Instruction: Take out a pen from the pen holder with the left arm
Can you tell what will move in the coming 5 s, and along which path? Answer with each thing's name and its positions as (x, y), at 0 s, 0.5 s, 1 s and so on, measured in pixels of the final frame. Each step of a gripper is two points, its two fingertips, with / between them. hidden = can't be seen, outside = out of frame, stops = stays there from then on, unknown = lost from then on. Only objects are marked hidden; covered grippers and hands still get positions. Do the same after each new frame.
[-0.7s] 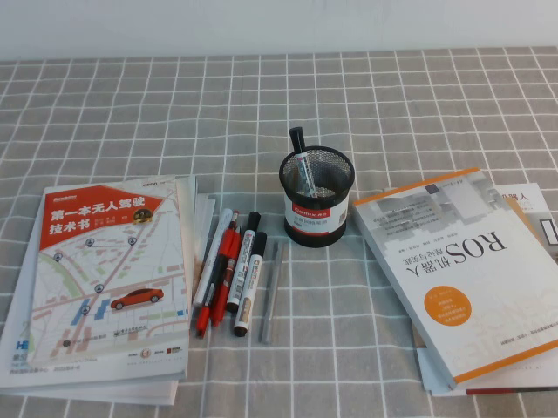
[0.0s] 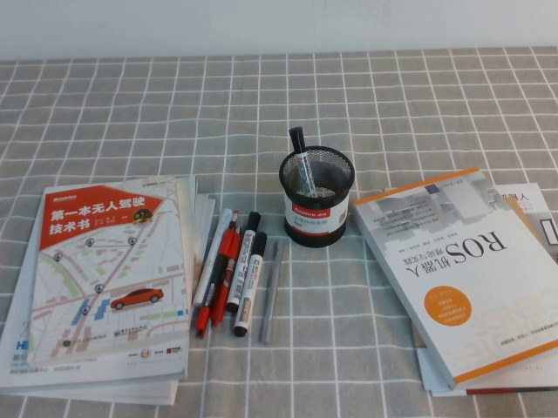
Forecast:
white marker with black cap: (307, 177) (307, 177) (307, 177) (307, 177) (307, 177) (307, 177) (307, 177) (307, 177) (308, 177) (308, 159) (293, 87)
black robot gripper: outside outside outside outside outside (114, 162)/(112, 148) (269, 135)/(268, 121) (315, 134)/(316, 121) (317, 142)/(318, 131) (314, 117)/(315, 107) (295, 34)/(300, 22)

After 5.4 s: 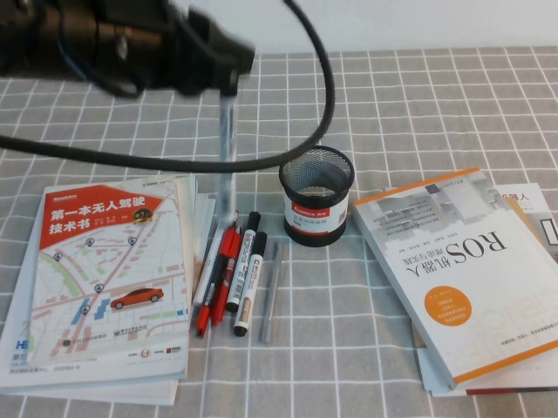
white marker with black cap: (228, 149) (197, 266) (208, 270) (206, 260) (199, 261) stops
red and black pen: (215, 282) (215, 282) (221, 273) (227, 263) (219, 272) stops
slim white pen: (212, 257) (212, 257) (213, 252) (217, 243) stops
black robot gripper: (242, 76)/(251, 57) (216, 200)/(223, 189) (220, 211)/(228, 199) (216, 181)/(228, 165) (188, 138)/(197, 119) (137, 210)/(140, 191) (102, 362)/(103, 347) (61, 385)/(59, 371) (11, 394)/(8, 379) outside outside

